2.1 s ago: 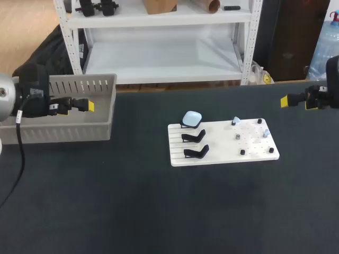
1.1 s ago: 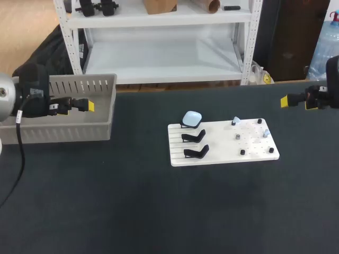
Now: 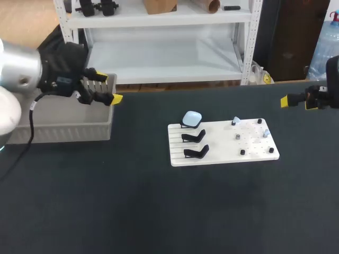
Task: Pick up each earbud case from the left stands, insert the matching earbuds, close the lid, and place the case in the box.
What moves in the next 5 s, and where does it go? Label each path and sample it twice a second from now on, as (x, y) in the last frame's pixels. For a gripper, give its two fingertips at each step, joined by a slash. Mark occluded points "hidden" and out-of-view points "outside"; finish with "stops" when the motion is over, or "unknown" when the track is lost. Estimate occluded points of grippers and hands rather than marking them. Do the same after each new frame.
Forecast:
light blue earbud case: (192, 119) (192, 119) (192, 119) (192, 119) (192, 119) (192, 119) (192, 119) (192, 119) (192, 115) (191, 111) (191, 109)
robot's left gripper: (108, 79)/(120, 98) (133, 85)/(135, 107) (154, 98)/(153, 118) (170, 108)/(169, 121) (179, 111)/(179, 122) (184, 114)/(184, 124) (187, 115)/(187, 124) (189, 115)/(190, 124) (190, 116)/(190, 123) (189, 111)/(189, 116) (188, 102)/(187, 108)

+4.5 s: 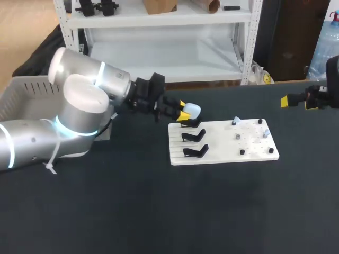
light blue earbud case: (191, 111) (191, 109) (190, 107) (190, 105) (193, 107) (197, 108) (201, 110) (202, 115) stops
robot's left gripper: (189, 111)/(189, 116) (188, 102)/(187, 108) (189, 104)/(189, 111) (188, 104)/(188, 111) (189, 104)/(190, 111) (197, 106)/(198, 113) (201, 111)/(202, 117) (201, 116)/(202, 122) stops
robot's right gripper: (283, 104)/(306, 106) (283, 104)/(306, 106) (283, 104)/(306, 106) (283, 104)/(306, 106) (283, 104)/(306, 106) (271, 112)/(293, 112) (250, 124)/(272, 120) (229, 129)/(252, 124) (215, 130)/(238, 127) (208, 128)/(231, 126) (204, 126)/(227, 124)

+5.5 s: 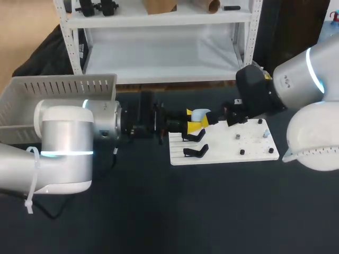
light blue earbud case: (201, 117) (201, 117) (201, 116) (199, 117) (194, 119) (192, 120) stops
robot's left gripper: (200, 118)/(201, 124) (200, 118)/(201, 124) (200, 118)/(201, 124) (200, 118)/(201, 124) (192, 122)/(193, 128) stops
robot's right gripper: (205, 124)/(228, 123) (205, 122)/(228, 121) (204, 113)/(228, 112) (217, 101)/(240, 98) (257, 111)/(282, 102) (266, 129)/(285, 120) (264, 135)/(279, 128) (265, 134)/(275, 130) (267, 135)/(273, 132) stops

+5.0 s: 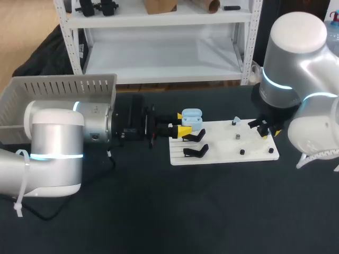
light blue earbud: (266, 133) hidden hidden hidden (242, 117) (224, 115) (213, 113) (204, 111) (202, 113) (197, 111) (194, 113)
robot's right gripper: (266, 137)/(274, 134) (269, 136)/(274, 134) (269, 134)/(274, 132) (265, 125)/(270, 123) (239, 120)/(245, 118) (227, 119)/(233, 117) (213, 117)/(219, 118) (203, 114)/(210, 115) (203, 115)/(208, 117) (199, 112)/(204, 114) (196, 114)/(201, 116)

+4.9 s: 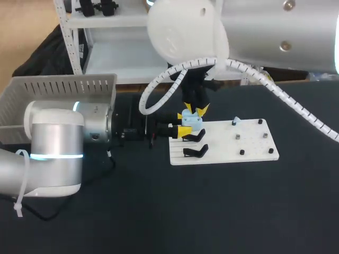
light blue earbud: (195, 112) (193, 116) (193, 117) (194, 118) (194, 119) stops
robot's right gripper: (197, 113)/(202, 115) (194, 115)/(198, 117) (194, 116)/(198, 118) (193, 117)/(198, 119) (194, 118)/(198, 120) (190, 110)/(202, 116) (215, 99)/(230, 104) (232, 104)/(248, 109) (232, 114)/(246, 117) (234, 118)/(246, 120) (235, 120)/(246, 122)

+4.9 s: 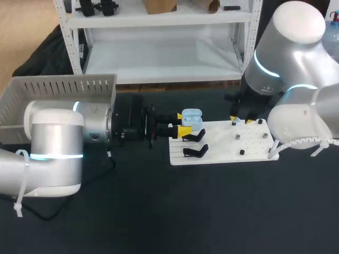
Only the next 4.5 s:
light blue earbud: (236, 120) (236, 120) (236, 120) (237, 120) (240, 115) (241, 103) (230, 97) (224, 95) (198, 102) (186, 109)
robot's right gripper: (235, 119)/(246, 122) (235, 119)/(245, 121) (235, 121)/(243, 122) (236, 122)/(241, 123) (239, 115)/(245, 117) (243, 104)/(249, 105) (225, 99)/(231, 99) (223, 97)/(229, 98) (196, 104)/(203, 103) (185, 111)/(192, 110)

